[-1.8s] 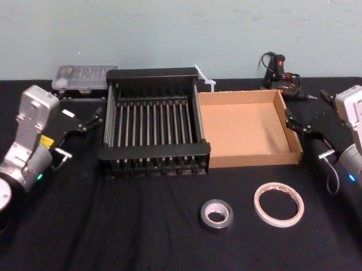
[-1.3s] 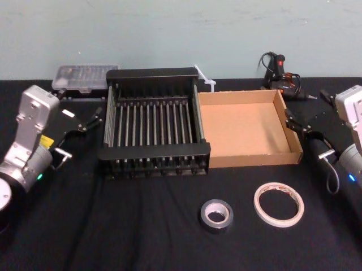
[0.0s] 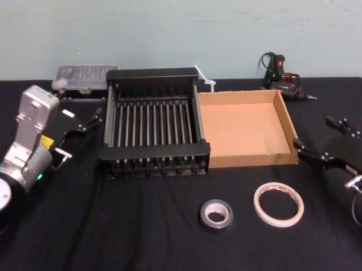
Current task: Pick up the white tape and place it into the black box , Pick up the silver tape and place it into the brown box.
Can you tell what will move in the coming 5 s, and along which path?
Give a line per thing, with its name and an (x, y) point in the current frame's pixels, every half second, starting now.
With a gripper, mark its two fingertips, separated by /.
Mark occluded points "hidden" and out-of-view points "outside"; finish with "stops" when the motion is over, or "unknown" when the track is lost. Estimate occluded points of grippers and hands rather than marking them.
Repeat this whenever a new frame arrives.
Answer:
robot's right gripper: (297, 140)/(327, 122) (290, 169)/(317, 151) (286, 185)/(312, 167) (280, 194)/(305, 176) (277, 196)/(301, 178) (277, 196)/(301, 178) (277, 196)/(301, 178) (277, 196)/(301, 178) (281, 192)/(296, 181) (288, 188)/(292, 186) (289, 188)/(292, 186)

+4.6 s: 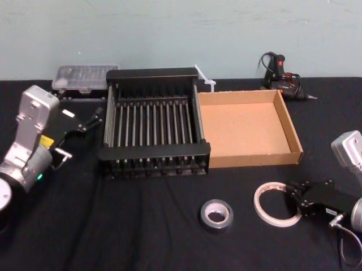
white tape roll: (278, 205) (278, 205) (277, 191) (275, 166) (263, 142) (242, 124) (216, 114) (191, 109) (182, 115) (184, 126) (184, 129)
robot's right gripper: (289, 188)/(292, 186) (289, 188)/(292, 186) (289, 175)/(291, 173) (287, 149)/(290, 147) (277, 126)/(279, 124) (255, 107)/(258, 105) (228, 97)/(231, 95) (203, 91)/(205, 89) (191, 90)/(193, 88) (186, 94)/(196, 84) (181, 99)/(201, 79)

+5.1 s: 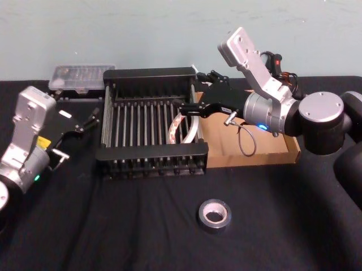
robot's right gripper: (180, 100)/(202, 78) (193, 96)/(216, 73) (217, 116)/(240, 91) (232, 163)/(252, 137) (226, 200)/(242, 172) (219, 211)/(235, 182) (215, 211)/(231, 183) (214, 210)/(230, 184) (213, 211)/(229, 184) (214, 208)/(228, 186) (219, 201)/(224, 192)

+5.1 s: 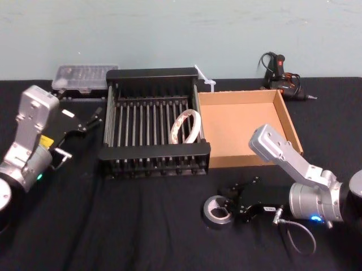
silver tape roll: (219, 212) (218, 212) (224, 191) (233, 167) (241, 150) (250, 132) (252, 137) (253, 141) stops
robot's right gripper: (220, 200)/(224, 193) (221, 199)/(224, 195) (229, 182)/(232, 178) (249, 139)/(252, 136) (261, 120)/(265, 118) (262, 120)/(266, 118) (257, 122)/(267, 116) (251, 125)/(272, 113) (252, 123)/(278, 109) (269, 105)/(300, 90) (274, 115)/(306, 99)

